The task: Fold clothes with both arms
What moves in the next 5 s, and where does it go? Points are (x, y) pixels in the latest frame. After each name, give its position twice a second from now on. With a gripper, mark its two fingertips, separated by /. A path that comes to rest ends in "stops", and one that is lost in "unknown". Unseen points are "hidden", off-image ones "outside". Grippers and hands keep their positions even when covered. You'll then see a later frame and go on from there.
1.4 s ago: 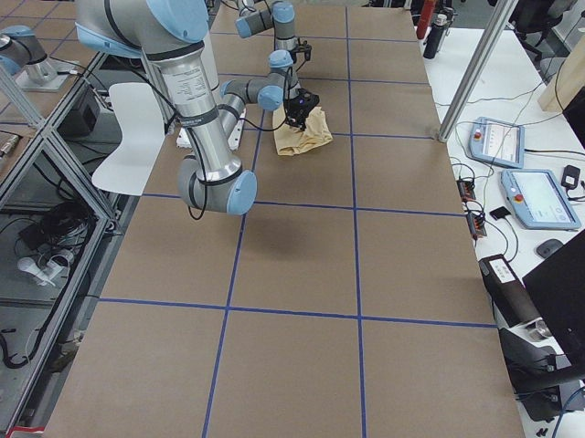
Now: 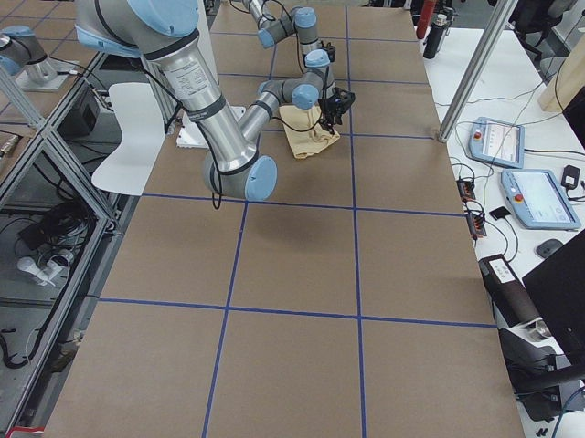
robot's left gripper: (317, 92)/(316, 96) (332, 74)/(325, 83) stops
robot's right gripper: (338, 126)/(333, 134) (333, 116)/(322, 131) (309, 123)/(305, 137) (303, 124)/(305, 136) (310, 124)/(311, 135) (333, 119)/(334, 132) (350, 111)/(351, 124) (343, 107)/(343, 120) (319, 112)/(316, 125) (325, 120)/(323, 133) (351, 120)/(349, 134)

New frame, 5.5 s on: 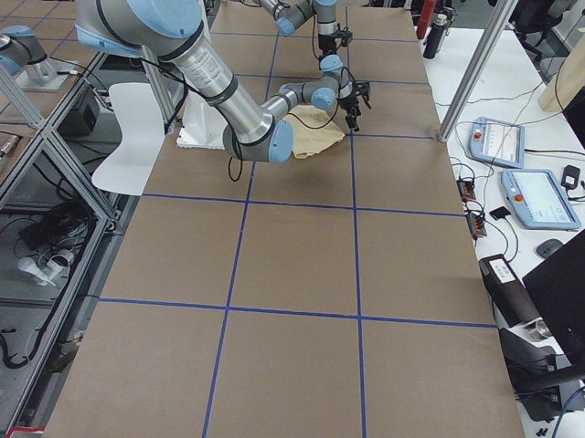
robot's left gripper: (332, 71)/(325, 79) (333, 68)/(326, 76) (335, 57)/(327, 65) (340, 45)/(330, 53) (340, 22)/(330, 30) outside outside outside outside stops
robot's right gripper: (360, 114)/(358, 129) (359, 120)/(357, 135) (347, 157)/(350, 176) (323, 222)/(330, 247) (292, 261)/(295, 290) stops

